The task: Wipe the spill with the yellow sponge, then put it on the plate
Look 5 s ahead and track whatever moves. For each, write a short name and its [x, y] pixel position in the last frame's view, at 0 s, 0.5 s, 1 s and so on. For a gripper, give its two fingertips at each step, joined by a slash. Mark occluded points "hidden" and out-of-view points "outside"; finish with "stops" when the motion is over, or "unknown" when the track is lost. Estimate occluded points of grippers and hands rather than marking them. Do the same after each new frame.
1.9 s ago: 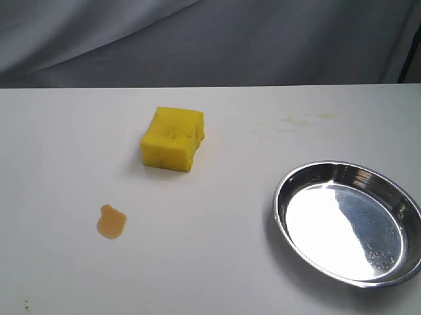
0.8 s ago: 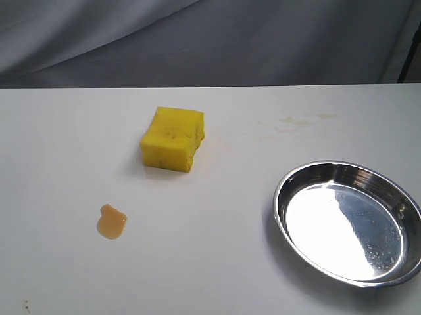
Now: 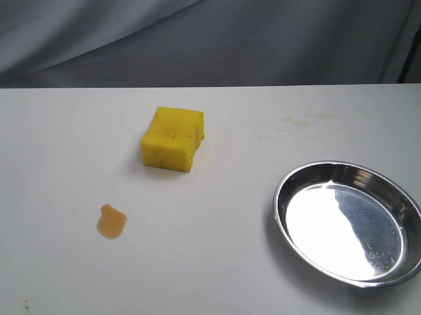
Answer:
robot's right gripper: outside outside outside outside outside [337, 110]/[337, 110] [294, 80]/[294, 80] [224, 83]/[224, 83] [216, 86]/[220, 84] [194, 96]/[242, 77] [150, 118]/[198, 95]

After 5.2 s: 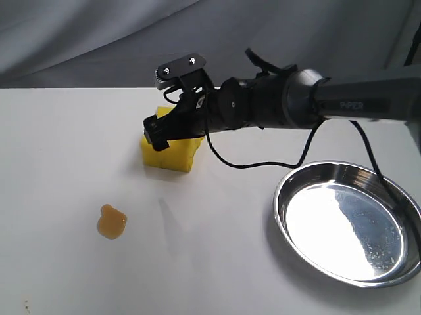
yellow sponge: [172, 139] [172, 139] [172, 139] [173, 139] [183, 140] [231, 135] [294, 128] [338, 123] [298, 123] [221, 143] [167, 172]
robot's right gripper: [149, 132]/[196, 112] [153, 136]/[198, 118] [156, 139]/[201, 126] [171, 136]/[187, 131] [174, 133]/[177, 131] [236, 130]/[239, 128] [308, 123]/[311, 122] [356, 119]/[359, 119] [295, 120]/[298, 119] [215, 142]/[217, 141] [162, 174]/[164, 172]

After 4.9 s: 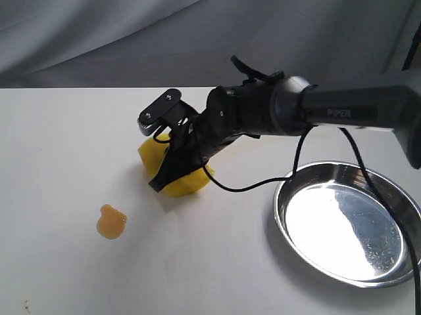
yellow sponge: [176, 165] [134, 197] [105, 213] [90, 197] [95, 231] [93, 235] [111, 211] [166, 180] [221, 155] [276, 130] [225, 140]
robot's right gripper: [170, 167]/[172, 165] [120, 205]/[122, 203] [96, 225]/[98, 222] [82, 176]/[84, 173] [83, 228]/[85, 226] [85, 238]/[86, 236] [121, 210]/[122, 208] [180, 185]/[181, 183] [254, 142]/[256, 142] [287, 131]/[289, 131] [224, 143]/[226, 142]

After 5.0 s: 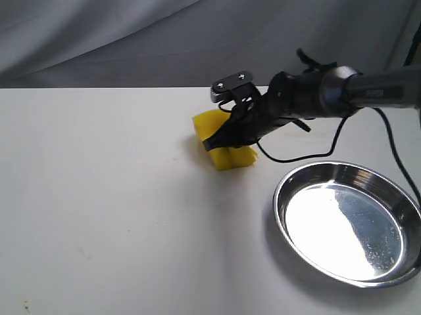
yellow sponge: [225, 140] [175, 159] [138, 189] [100, 218] [103, 219] [144, 192] [208, 156] [266, 130] [292, 127] [262, 140] [160, 194]
robot's right gripper: [224, 143]/[226, 142] [165, 173]/[166, 172] [122, 206]/[124, 205] [84, 232]/[85, 231] [87, 236]/[88, 235] [136, 203]/[137, 202] [222, 152]/[224, 151] [284, 130]/[286, 129] [314, 130]/[315, 130] [265, 140]/[266, 140] [162, 193]/[163, 192]

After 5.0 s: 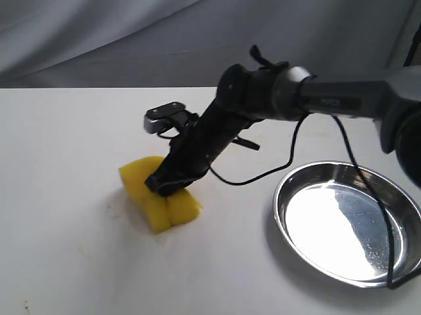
yellow sponge: [160, 194] [87, 259] [177, 201] [267, 143] [291, 129] [306, 107] [326, 116] [345, 160] [351, 196] [360, 210] [367, 221]
robot's right gripper: [162, 193]/[163, 192] [88, 257]/[90, 256] [161, 204]/[162, 203] [288, 137]/[289, 137] [304, 131]/[305, 131] [311, 82]/[313, 82] [326, 97]/[328, 96] [349, 158]/[351, 158] [357, 187]/[358, 186] [340, 189]/[376, 177] [330, 164]/[372, 153]

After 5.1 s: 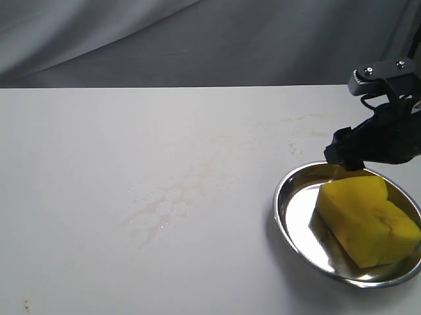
robot's right gripper: [331, 157]/[372, 147] [367, 87]/[404, 78] [381, 98]/[417, 82] [361, 96]/[379, 87] [370, 67]/[370, 67] [368, 65]/[368, 65] [368, 64]/[368, 64] [406, 15]/[406, 15] outside stops

